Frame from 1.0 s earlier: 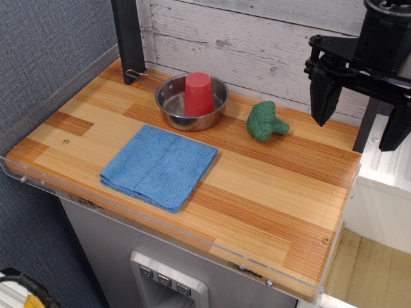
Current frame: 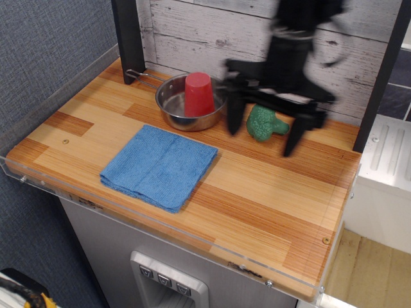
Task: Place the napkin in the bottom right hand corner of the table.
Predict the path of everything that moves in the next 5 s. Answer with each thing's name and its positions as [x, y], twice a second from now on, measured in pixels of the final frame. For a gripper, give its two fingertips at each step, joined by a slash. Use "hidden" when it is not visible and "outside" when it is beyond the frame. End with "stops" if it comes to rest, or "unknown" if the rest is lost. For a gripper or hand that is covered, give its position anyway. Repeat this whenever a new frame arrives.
blue folded napkin: [160, 167] [160, 167] [160, 167] [160, 168] [165, 170] [197, 184] [243, 197] [268, 200] [279, 201] [277, 204] [277, 204]
black robot gripper: [232, 135]/[286, 156] [158, 134]/[187, 143] [139, 142]/[146, 144] [144, 162]/[151, 163] [153, 177]/[160, 179] [185, 191]/[191, 193] [230, 204]/[237, 206] [255, 207]/[262, 209] [266, 209]/[274, 210] [258, 191]/[283, 196] [250, 162]/[302, 175]

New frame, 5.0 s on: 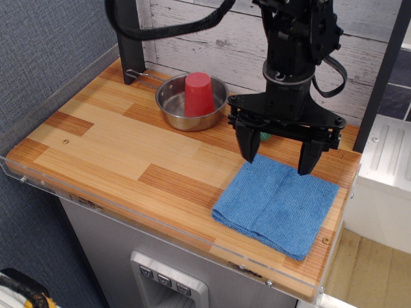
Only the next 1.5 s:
black robot gripper: [250, 162]/[302, 175] [195, 133]/[247, 146] [118, 98]/[165, 108] [73, 98]/[118, 101]

